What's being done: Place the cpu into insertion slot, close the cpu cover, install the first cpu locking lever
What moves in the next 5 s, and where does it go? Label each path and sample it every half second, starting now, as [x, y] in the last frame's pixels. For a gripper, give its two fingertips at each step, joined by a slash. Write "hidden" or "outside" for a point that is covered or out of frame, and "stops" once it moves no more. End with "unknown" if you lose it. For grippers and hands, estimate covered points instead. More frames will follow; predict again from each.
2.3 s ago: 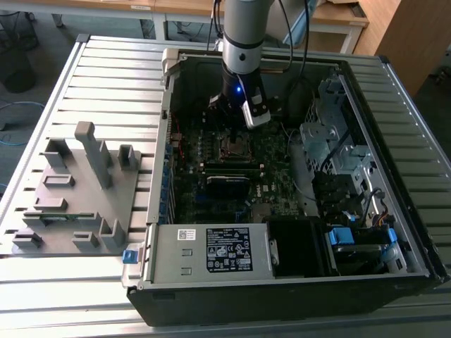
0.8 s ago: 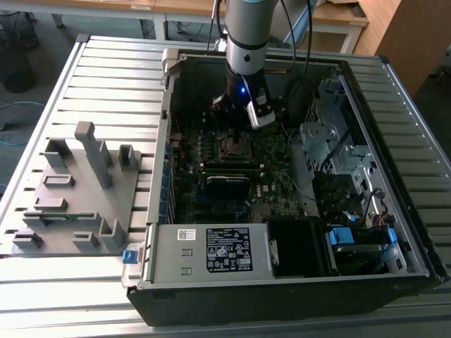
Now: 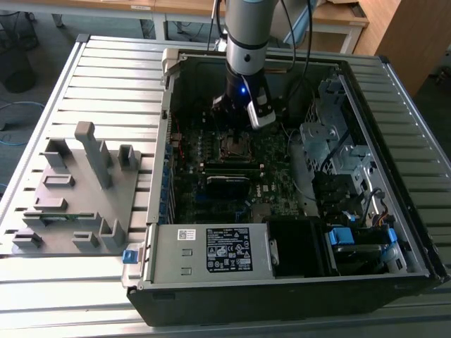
black robot gripper: [234, 144]/[237, 144] [234, 142]/[238, 142] [234, 141]/[238, 141] [235, 140]/[238, 140] [235, 139]/[238, 139] [235, 137]/[239, 137] [235, 135]/[239, 135] [235, 134]/[239, 134] [235, 133]/[239, 133] stops

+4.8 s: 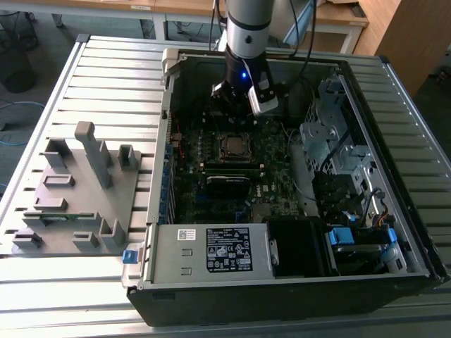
black robot gripper: [235, 131]/[239, 131] [235, 130]/[239, 130] [235, 128]/[238, 128] [234, 127]/[238, 127] [234, 126]/[238, 126] [234, 125]/[237, 125] [233, 125]/[237, 125] [233, 125]/[236, 125] [229, 125]/[233, 125] [225, 124]/[228, 124] [221, 124]/[224, 124]

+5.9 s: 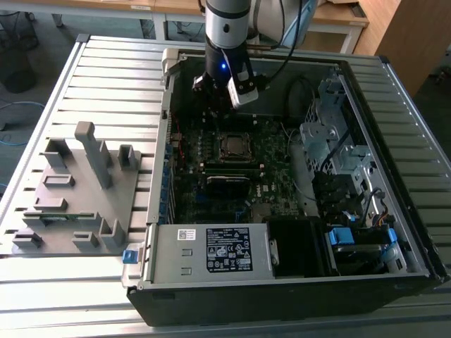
black robot gripper: [218, 123]/[222, 123] [218, 122]/[222, 122] [218, 121]/[221, 121] [217, 121]/[221, 121] [217, 119]/[221, 119] [216, 118]/[220, 118] [215, 118]/[219, 118] [213, 118]/[216, 118] [209, 118]/[213, 118] stops

